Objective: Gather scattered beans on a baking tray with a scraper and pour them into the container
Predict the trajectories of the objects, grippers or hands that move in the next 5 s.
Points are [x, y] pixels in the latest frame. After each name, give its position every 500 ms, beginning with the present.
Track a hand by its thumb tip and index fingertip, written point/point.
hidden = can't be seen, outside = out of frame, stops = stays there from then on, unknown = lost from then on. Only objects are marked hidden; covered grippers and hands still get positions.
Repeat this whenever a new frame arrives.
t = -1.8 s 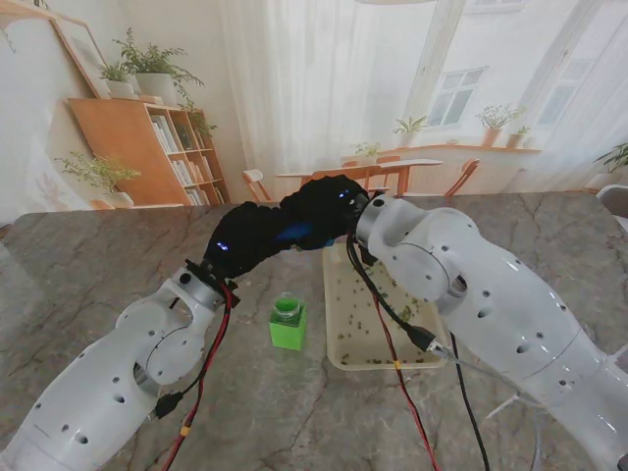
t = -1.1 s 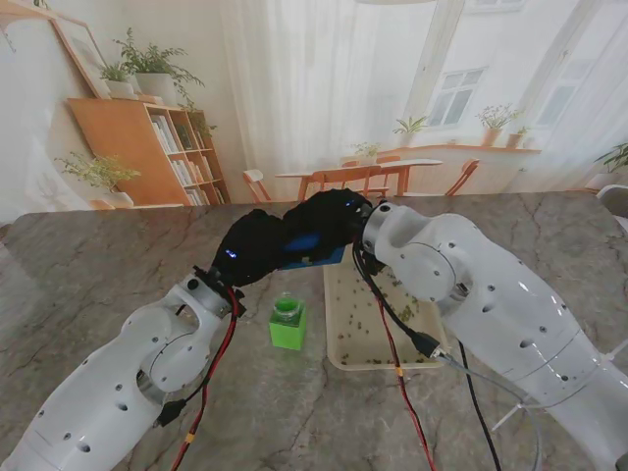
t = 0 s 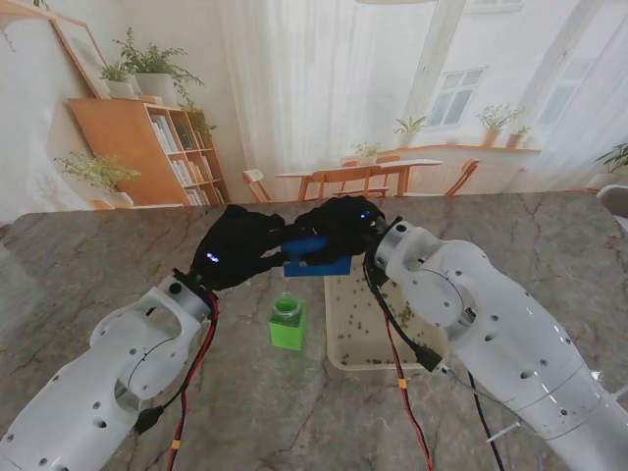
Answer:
blue scraper: [317, 255] [337, 252] [365, 255] [379, 272] [383, 277] [382, 271] [379, 265] [373, 267] [373, 281] [377, 302] [381, 321]
small green beans: [384, 317] [384, 317] [384, 317] [384, 317] [384, 317] [384, 317] [384, 317] [384, 317] [384, 320] [384, 324] [384, 331]
left hand: [287, 257]/[292, 227] [232, 249]/[230, 208] [223, 264]/[217, 224] [228, 274]/[220, 235] [229, 276]/[219, 238] [229, 277]/[219, 239] [232, 277]/[225, 241] [236, 278]/[229, 243] [234, 279]/[227, 243] [230, 279]/[222, 243] [227, 280]/[218, 244]
right hand: [299, 261]/[293, 224] [318, 255]/[317, 222] [348, 261]/[341, 229] [365, 276]/[356, 245] [373, 280]/[360, 253] [373, 276]/[357, 251] [370, 271]/[353, 248] [365, 274]/[348, 252] [365, 289]/[347, 267] [369, 310]/[349, 288] [372, 330]/[351, 307]

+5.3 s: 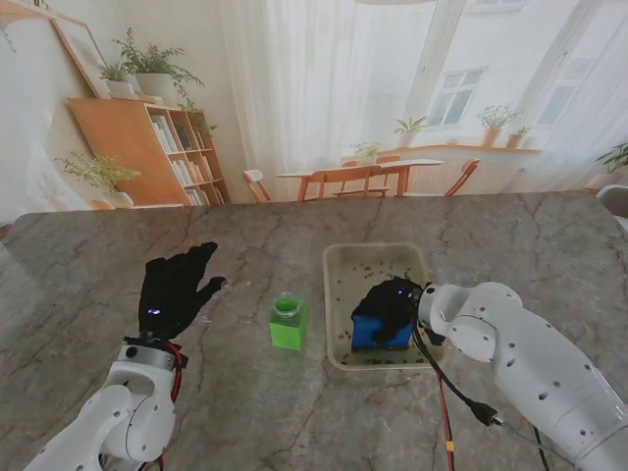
blue scraper: [382, 331] [383, 341] [382, 342] [381, 342] [380, 342] [378, 302] [380, 276] [384, 269] [384, 262] [383, 263] [387, 276]
left hand: [226, 281]/[217, 244] [225, 280]/[215, 243] [224, 280]/[215, 244] [223, 280]/[214, 244] [223, 281]/[214, 244] [223, 281]/[214, 245] [225, 281]/[216, 245] [229, 283]/[222, 246] [234, 284]/[226, 247] stops
right hand: [373, 339]/[352, 316] [374, 352]/[352, 328] [373, 352]/[351, 329] [373, 352]/[350, 329] [372, 351]/[348, 330] [370, 312]/[348, 290] [374, 285]/[350, 263] [380, 278]/[357, 255] [379, 273]/[355, 250] [377, 273]/[355, 251] [383, 286]/[358, 265]

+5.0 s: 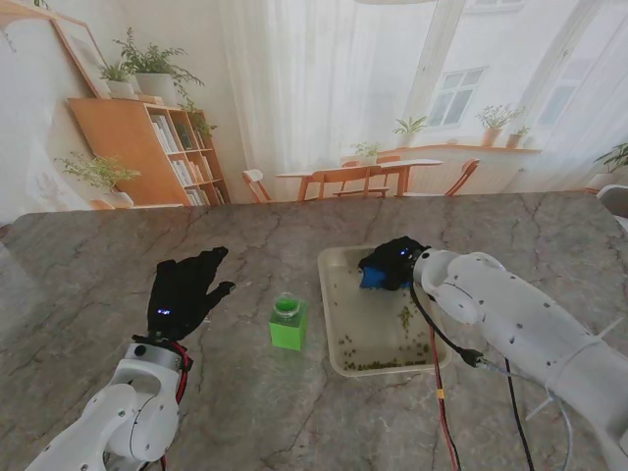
blue scraper: [387, 276] [392, 294] [397, 312] [400, 331] [402, 345] [403, 338] [400, 304] [394, 276] [381, 268] [368, 262] [357, 267]
small green beans: [386, 342] [386, 345] [386, 347] [387, 351] [386, 356] stops
right hand: [383, 286]/[358, 265] [387, 303]/[363, 282] [392, 322]/[368, 300] [395, 341]/[369, 318] [396, 355]/[370, 331] [396, 347]/[371, 323] [392, 315]/[369, 287] [383, 286]/[366, 255] [371, 277]/[354, 247] [359, 270]/[340, 242] [348, 275]/[327, 249]

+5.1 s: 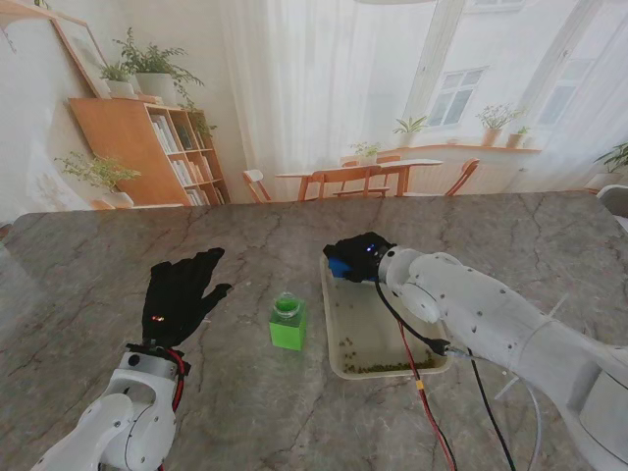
blue scraper: [354, 269] [353, 275] [357, 286] [360, 300] [364, 317] [367, 334] [371, 350] [375, 346] [381, 313] [393, 278] [411, 258]
left hand: [232, 286]/[224, 249] [231, 286]/[223, 249] [229, 286]/[221, 249] [226, 286]/[218, 248] [223, 286]/[215, 248] stops
right hand: [345, 277]/[324, 250] [341, 286]/[322, 259] [342, 298]/[325, 271] [343, 312]/[327, 283] [344, 330]/[329, 300] [345, 347]/[329, 315] [347, 363]/[331, 332] [353, 353]/[337, 324] [360, 319]/[346, 290] [371, 279]/[362, 249] [393, 254]/[392, 222]

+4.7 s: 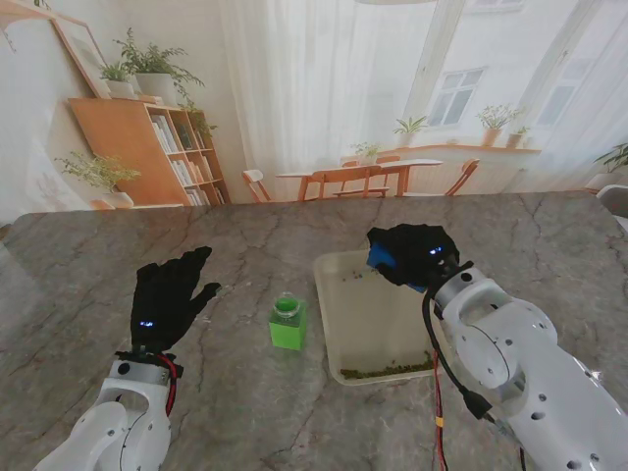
blue scraper: [398, 268] [418, 253] [445, 255] [459, 258] [466, 261] [469, 264] [464, 262] [458, 260] stops
left hand: [220, 285]/[211, 248] [221, 286]/[213, 249] [226, 287]/[219, 250] [234, 288]/[227, 251] [237, 288]/[231, 253] [241, 289]/[235, 254] [243, 290]/[238, 255] [245, 291]/[241, 256] [247, 291]/[243, 257] [250, 292]/[246, 258] [254, 293]/[250, 259]
right hand: [376, 266]/[368, 235] [403, 248]/[406, 215] [432, 248]/[444, 218] [448, 249]/[466, 224] [453, 253]/[473, 229] [458, 257]/[481, 233] [450, 254]/[470, 230] [442, 252]/[458, 227] [437, 250]/[451, 224] [440, 252]/[448, 222] [443, 254]/[444, 220]

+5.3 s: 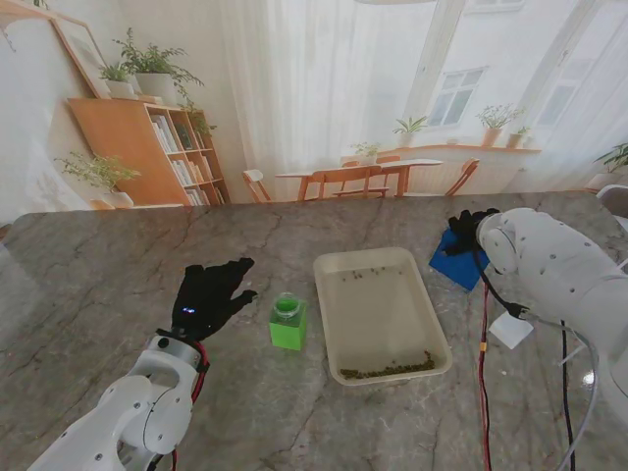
blue scraper: [459, 259] [470, 259] stops
left hand: [256, 293]/[253, 260] [259, 294]/[256, 261] [259, 294]/[256, 262] [252, 294]/[248, 260] [244, 294]/[239, 259] [242, 293]/[237, 259] [242, 293]/[237, 259] [242, 293]/[236, 259] [241, 293]/[235, 259] stops
right hand: [444, 251]/[449, 220] [450, 257]/[444, 222] [443, 238]/[441, 203] [423, 225]/[434, 206] [408, 260]/[424, 244] [405, 286]/[426, 268] [406, 301]/[427, 279] [406, 304]/[421, 281] stops

